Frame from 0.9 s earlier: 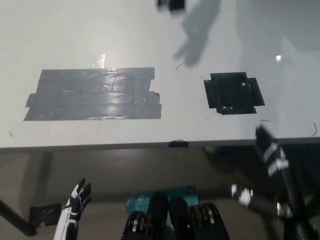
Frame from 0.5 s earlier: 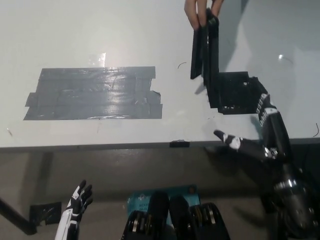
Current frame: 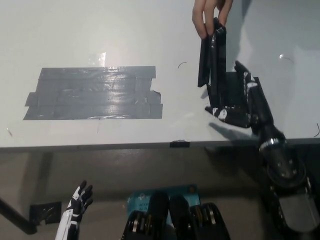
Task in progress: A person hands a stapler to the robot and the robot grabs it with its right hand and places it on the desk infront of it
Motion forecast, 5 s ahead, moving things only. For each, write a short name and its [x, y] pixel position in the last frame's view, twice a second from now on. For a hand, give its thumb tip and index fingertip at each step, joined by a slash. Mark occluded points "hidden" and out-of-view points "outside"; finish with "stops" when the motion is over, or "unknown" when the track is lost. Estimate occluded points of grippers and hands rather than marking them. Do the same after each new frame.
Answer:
black stapler: [213, 58] [219, 55] [221, 51] [222, 46] [222, 43] [223, 43] [208, 53] [182, 85] [178, 98] [182, 100] [183, 107]
left robot hand: [92, 200]/[85, 181] [93, 200]/[86, 181] [94, 199]/[87, 179] [94, 196]/[87, 176] [95, 194]/[87, 173] [97, 194]/[87, 172] [99, 193]/[88, 171] [101, 190]/[89, 166] [102, 184]/[90, 160] [104, 183]/[90, 156] [105, 183]/[90, 154]
right robot hand: [205, 109]/[236, 61] [201, 81]/[233, 30] [197, 77]/[235, 31] [193, 70]/[233, 24] [200, 54]/[229, 20] [206, 44]/[228, 17] [194, 55]/[208, 27] [173, 91]/[175, 65] [173, 106]/[167, 79] [183, 111]/[170, 80] [194, 115]/[175, 85]
human hand: [222, 25]/[210, 34] [227, 23]/[215, 30] [229, 14]/[219, 19] [228, 8]/[216, 13] [225, 7]/[211, 14] outside outside outside outside outside outside

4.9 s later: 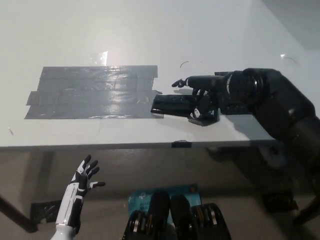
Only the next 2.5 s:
left robot hand: [105, 184]/[90, 155] [106, 182]/[90, 152] [101, 171]/[91, 148] [101, 172]/[96, 152] [106, 191]/[102, 171] [107, 205]/[102, 184]
right robot hand: [191, 116]/[172, 86] [207, 110]/[188, 83] [238, 49]/[258, 31] [247, 84]/[277, 47] [224, 211]/[239, 145] [213, 239]/[234, 186]

